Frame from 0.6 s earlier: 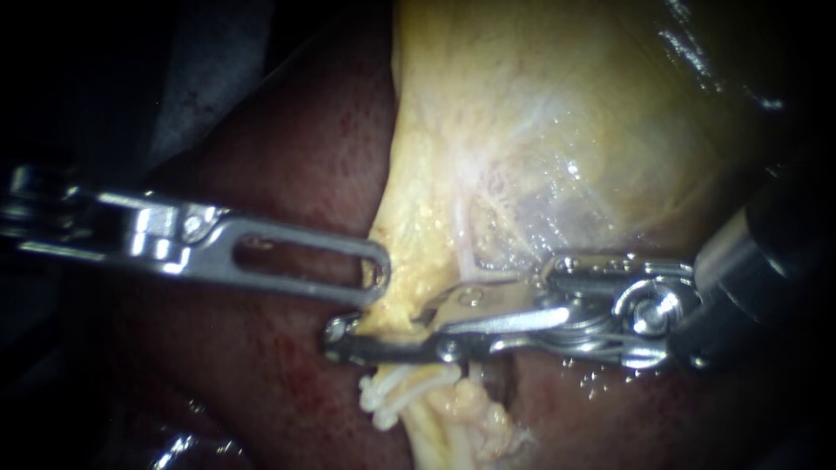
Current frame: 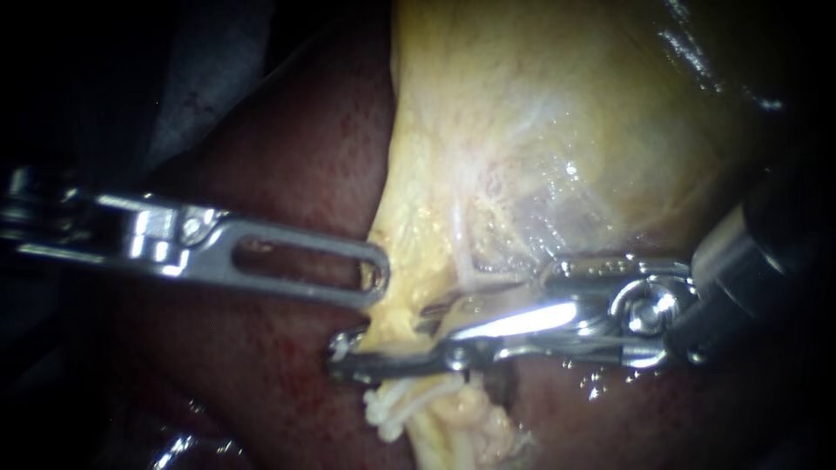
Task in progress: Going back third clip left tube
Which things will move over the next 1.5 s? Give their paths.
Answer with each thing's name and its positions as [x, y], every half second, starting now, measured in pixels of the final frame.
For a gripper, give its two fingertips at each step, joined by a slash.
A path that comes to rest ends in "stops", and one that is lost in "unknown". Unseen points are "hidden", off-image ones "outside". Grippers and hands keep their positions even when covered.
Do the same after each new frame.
white surgical clip: [384, 355] [388, 338] stops
right gripper: [329, 369]/[334, 342] [332, 388]/[346, 321] [435, 343]/[440, 275] [538, 297]/[533, 230]

